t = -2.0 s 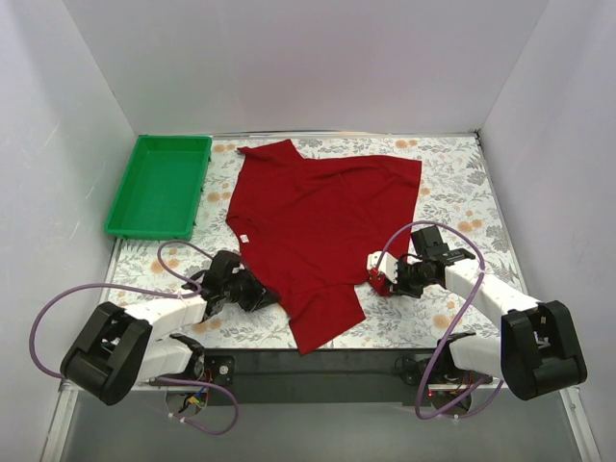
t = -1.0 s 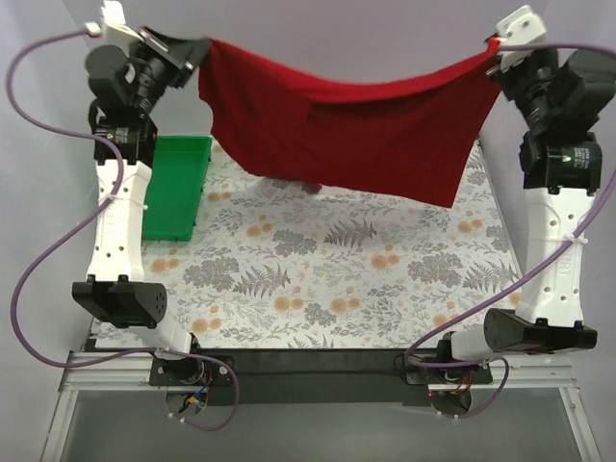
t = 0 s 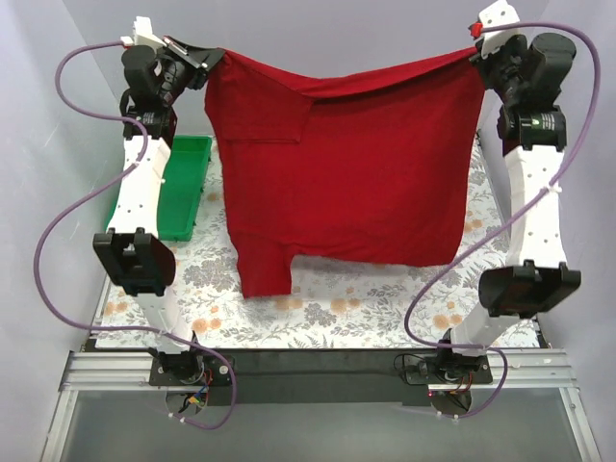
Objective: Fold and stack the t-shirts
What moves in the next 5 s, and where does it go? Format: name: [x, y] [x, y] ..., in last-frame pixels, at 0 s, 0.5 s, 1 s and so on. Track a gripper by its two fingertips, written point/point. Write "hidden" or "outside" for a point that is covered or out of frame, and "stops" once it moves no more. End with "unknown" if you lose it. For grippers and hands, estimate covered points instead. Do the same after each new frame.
red t-shirt: [345, 168] [335, 121] [318, 197] [326, 224] [327, 230] [329, 231] stops
robot's left gripper: [219, 50]/[220, 47] [198, 27]/[199, 26] [251, 245]/[252, 242] [247, 272]/[249, 270] [238, 250]/[240, 247] [242, 275]/[244, 273] [229, 240]/[250, 225] [235, 170]/[254, 157] [233, 158]/[246, 149] [230, 162]/[243, 155] [229, 167]/[241, 160]
robot's right gripper: [488, 46]/[490, 44] [525, 53]/[528, 52] [438, 242]/[439, 241] [438, 281]/[438, 279] [446, 262]/[447, 260] [447, 281]/[448, 279] [430, 266]/[441, 242] [412, 177]/[427, 173] [406, 162]/[420, 160] stops

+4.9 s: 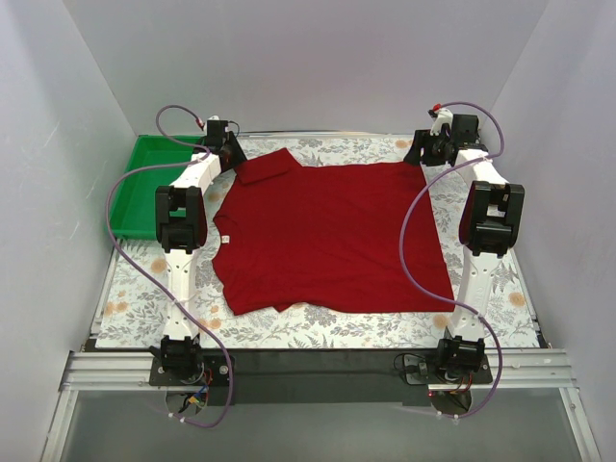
robot's left gripper: [230, 166]/[242, 160] [230, 166]/[240, 161] [237, 164]/[239, 163] [236, 163]/[239, 161] [237, 156]/[239, 155] [236, 156]/[238, 155] [234, 152]/[236, 150] [222, 119]/[225, 118] [227, 118]/[229, 117] [228, 124]/[231, 123] [229, 126]/[231, 126]
robot's right gripper: [405, 159]/[420, 159] [406, 159]/[420, 159] [408, 159]/[423, 158] [418, 154]/[432, 155] [416, 158]/[426, 160] [414, 159]/[424, 161] [414, 160]/[415, 160] [427, 136]/[428, 136] [423, 143]/[424, 143] [427, 145]/[428, 146] [425, 148]/[425, 148]

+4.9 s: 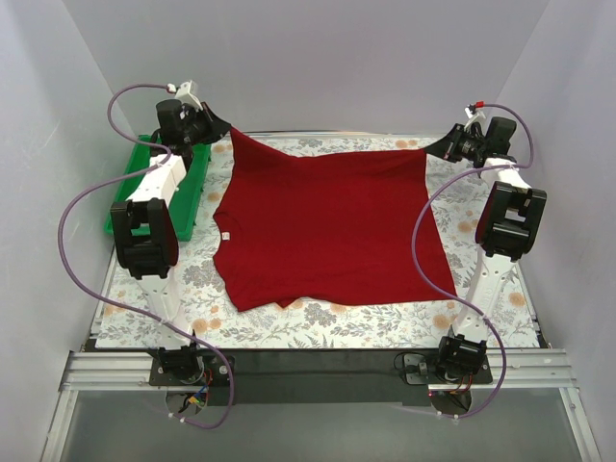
red t-shirt: [330, 227] [330, 232] [330, 237] [330, 242] stops
robot's left gripper: [229, 125]/[231, 125] [231, 138]/[233, 137] [231, 147]/[234, 146] [231, 158]/[234, 158] [231, 164]/[233, 163] [229, 168]/[232, 168] [230, 178]/[233, 177] [231, 185]/[233, 184] stops
robot's right gripper: [425, 148]/[426, 148] [422, 157]/[422, 157] [430, 162]/[430, 162] [431, 174]/[432, 174] [432, 178]/[433, 179] [432, 183]/[433, 183] [433, 189]/[433, 189] [432, 194]/[433, 194] [431, 199]/[432, 199] stops

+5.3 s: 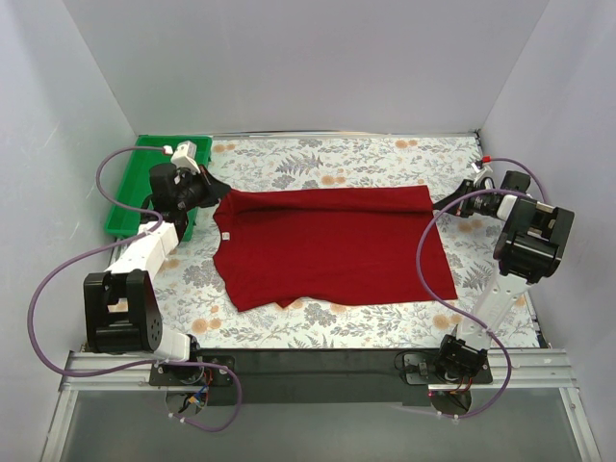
robot's left gripper: [228, 187]/[230, 186] [223, 195]/[236, 192] [225, 196]/[241, 191] [250, 192]/[266, 190] [261, 203]/[275, 201] [270, 205]/[273, 204] [275, 214]/[278, 214] [271, 237]/[286, 238] [234, 231]/[258, 231] [244, 229]/[266, 241] [256, 225]/[271, 245]
robot's right gripper: [434, 205]/[435, 205] [434, 205]/[442, 205] [425, 210]/[432, 209] [405, 230]/[410, 228] [406, 231]/[411, 228] [407, 231]/[412, 228] [408, 231]/[414, 228] [410, 231]/[415, 229] [394, 238]/[400, 234] [374, 231]/[379, 224] [378, 234]/[383, 228]

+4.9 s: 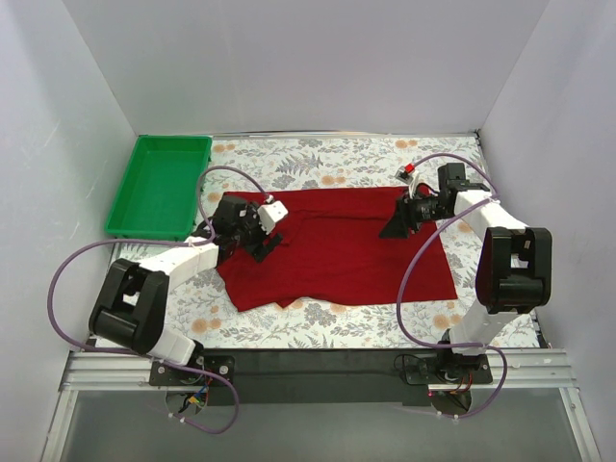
robot's left gripper: [258, 229]/[272, 248] [257, 223]/[269, 241] [263, 230]/[265, 232] [268, 241]/[273, 249] [279, 229]/[289, 238] [289, 245]/[299, 250] [285, 241]/[295, 245] [288, 243]/[291, 244] [302, 239]/[304, 240] [295, 239]/[312, 246] [243, 243]/[274, 237]
robot's right gripper: [378, 234]/[383, 228] [378, 235]/[382, 228] [383, 232]/[387, 226] [383, 233]/[388, 227] [385, 232]/[389, 227] [385, 232]/[389, 227] [385, 232]/[389, 227] [386, 232]/[390, 227] [386, 233]/[390, 227] [387, 233]/[391, 228] [403, 260]/[407, 237]

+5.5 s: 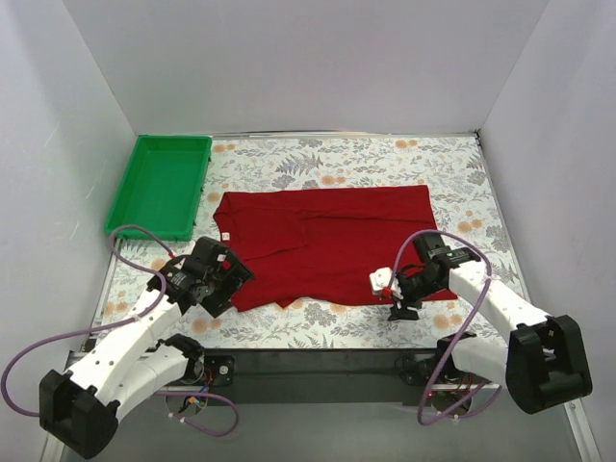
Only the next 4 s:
robot's left gripper: [231, 303]/[253, 278] [224, 276]/[246, 256] [216, 269]/[238, 251] [211, 272]/[233, 253] [210, 272]/[232, 254] [214, 266]/[239, 251] [232, 268]/[257, 256] [248, 301]/[264, 285] [246, 308]/[257, 293]
robot's right gripper: [387, 318]/[381, 297] [301, 325]/[293, 311] [289, 317]/[284, 305] [285, 310]/[282, 302] [285, 310]/[284, 309] [293, 303]/[292, 301] [310, 279]/[309, 277] [302, 272]/[302, 271] [303, 274]/[302, 272]

